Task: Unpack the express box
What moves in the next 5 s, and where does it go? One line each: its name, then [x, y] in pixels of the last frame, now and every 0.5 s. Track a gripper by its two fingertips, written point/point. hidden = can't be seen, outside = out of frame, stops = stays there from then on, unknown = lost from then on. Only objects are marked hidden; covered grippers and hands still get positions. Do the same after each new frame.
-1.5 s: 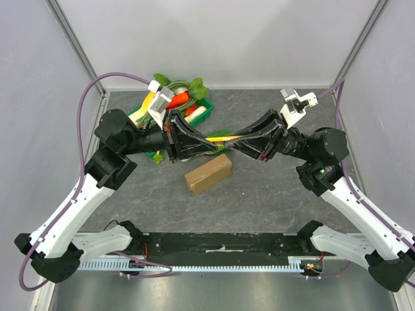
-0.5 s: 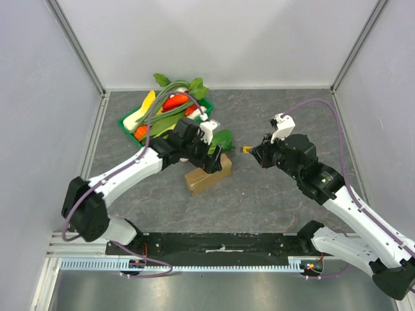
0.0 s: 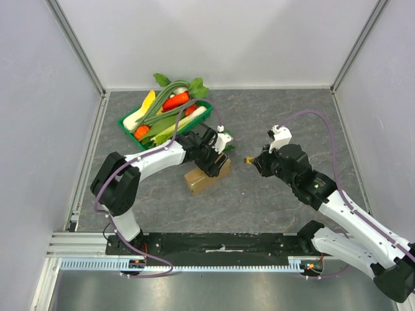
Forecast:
yellow utility knife: [257, 161] [252, 164] [248, 166] [247, 167] [247, 167] [247, 167] [249, 169] [252, 177] [254, 182] [246, 172] [232, 163]
robot's left gripper: [208, 165]/[218, 175] [212, 172]/[215, 178] [214, 173]/[217, 181] [213, 175]/[217, 185] [214, 175]/[217, 185] [214, 174]/[217, 184] [214, 174]/[218, 183] [212, 170]/[217, 178] [213, 159]/[223, 175] [196, 143]/[210, 151] [192, 173]/[197, 174]
robot's right gripper: [254, 159]/[255, 159] [254, 164]/[255, 163] [245, 164]/[246, 164] [242, 164]/[243, 163] [242, 164]/[244, 163] [242, 165]/[243, 165] [243, 168]/[244, 168] [248, 185]/[249, 184] [252, 182]/[254, 182] [240, 173]/[241, 172] [231, 159]/[232, 159]

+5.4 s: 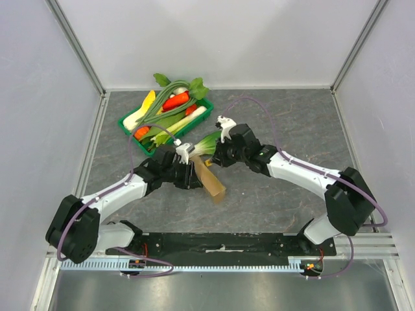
brown cardboard box: [208, 179] [208, 180] [207, 178] [207, 175] [211, 172] [211, 169] [211, 173] stops
yellow utility knife: [216, 159] [229, 151] [231, 166] [235, 181] [245, 176] [254, 173] [255, 158] [250, 152] [250, 154] stops
robot's left gripper: [199, 184]/[202, 185] [179, 163]/[196, 169] [190, 137]/[205, 141] [202, 156]/[214, 162] [215, 160]/[224, 173] [213, 162]/[220, 174] [213, 168]/[218, 178] stops
robot's right gripper: [212, 160]/[213, 159] [224, 151]/[225, 150] [218, 194]/[219, 193] [230, 181]/[231, 180] [241, 174]/[242, 173] [250, 171]/[252, 170] [249, 156]/[251, 156] [244, 150]/[245, 150] [242, 154]/[244, 154] stops

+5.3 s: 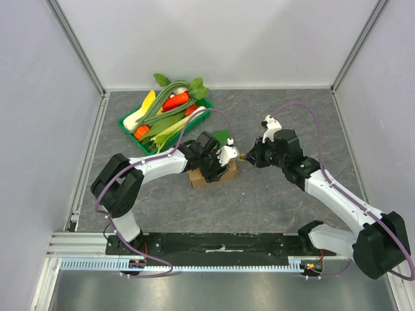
yellow utility knife: [251, 157] [254, 170] [254, 164] [254, 161] [254, 161] [254, 160] [255, 160] [256, 160] [257, 165] [269, 155] [266, 152]
robot's left gripper: [214, 169]/[218, 179] [213, 167]/[218, 176] [215, 173]/[219, 183] [217, 175]/[220, 185] [217, 175]/[220, 185] [217, 175]/[220, 185] [217, 176]/[220, 185] [217, 175]/[221, 185] [219, 176]/[223, 185] [216, 166]/[225, 184] [222, 138]/[235, 157]
robot's right gripper: [244, 158]/[245, 158] [251, 170]/[252, 170] [254, 153]/[255, 152] [248, 163]/[249, 162] [249, 159]/[250, 159] [249, 159]/[250, 159] [248, 160]/[249, 160] [249, 162]/[250, 162] [252, 166]/[253, 166] [269, 155]/[270, 155] [261, 149]/[262, 149]

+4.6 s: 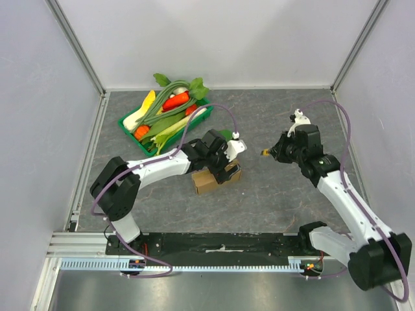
brown cardboard box: [217, 176] [217, 176] [217, 176] [218, 179] [220, 182] [222, 184] [217, 185] [211, 187] [211, 187] [210, 186] [208, 186]
yellow utility knife: [272, 152] [264, 152] [267, 161] [267, 161] [267, 161] hidden hidden hidden [267, 161] stops
robot's left gripper: [220, 161]/[230, 178] [212, 130]/[229, 147] [210, 157]/[220, 166] [203, 192]/[207, 194] [192, 181]/[198, 181] [211, 180]/[216, 180] [207, 187]/[211, 186] [181, 181]/[190, 178] [193, 187]/[201, 185] [194, 185]/[198, 184] [191, 185]/[194, 185]
robot's right gripper: [270, 151]/[272, 151] [260, 151]/[262, 152] [274, 148]/[292, 158] [230, 146]/[235, 146] [227, 172]/[230, 171] [231, 179]/[234, 178] [221, 179]/[224, 178] [215, 177]/[226, 173] [215, 183]/[231, 179] [216, 183]/[225, 180] [216, 181]/[222, 180]

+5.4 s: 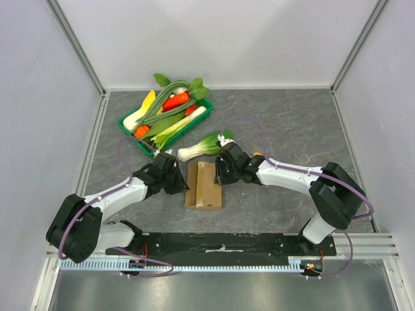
brown cardboard box: [205, 186] [205, 186] [205, 184] [202, 176] [200, 179] [202, 178] [201, 183] [198, 185] [197, 186] [197, 183] [199, 177]
lime green tube: hidden hidden hidden hidden hidden [202, 186] [205, 192] [205, 194] [208, 195] [210, 182] [230, 154]
robot's left gripper: [186, 188]/[188, 188] [185, 190]/[191, 188] [191, 188]/[191, 188] [190, 172]/[190, 172] [187, 175]/[187, 175] [186, 171]/[186, 171] [182, 175]/[182, 175] [178, 181]/[178, 181] [174, 182]/[174, 182] [173, 180]/[173, 180] [175, 170]/[175, 170]
robot's right gripper: [216, 181]/[222, 180] [216, 181]/[222, 180] [217, 181]/[229, 178] [200, 170]/[218, 163] [208, 180]/[222, 175] [225, 187]/[238, 183] [206, 176]/[219, 172] [202, 191]/[212, 186] [203, 196]/[212, 192] [206, 188]/[211, 185] [228, 151]/[235, 150]

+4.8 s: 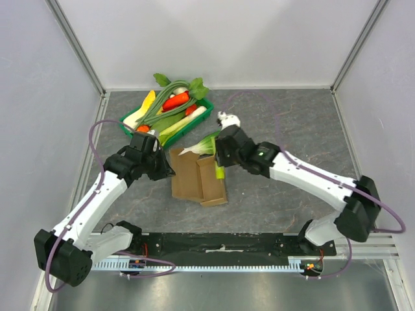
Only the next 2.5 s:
brown cardboard box: [198, 178] [201, 176] [205, 176] [208, 176] stops
lime green tube: [219, 159] [240, 163] [248, 178] stops
robot's left gripper: [174, 173]/[174, 173] [173, 168]/[178, 166] [177, 166]/[186, 163] [169, 158]/[185, 156] [122, 166]/[142, 168] [108, 171]/[131, 173]
robot's right gripper: [216, 157]/[222, 156] [248, 173]/[254, 172] [243, 176]/[254, 175] [251, 152]/[275, 151] [317, 134]/[346, 138] [321, 137]/[351, 141]

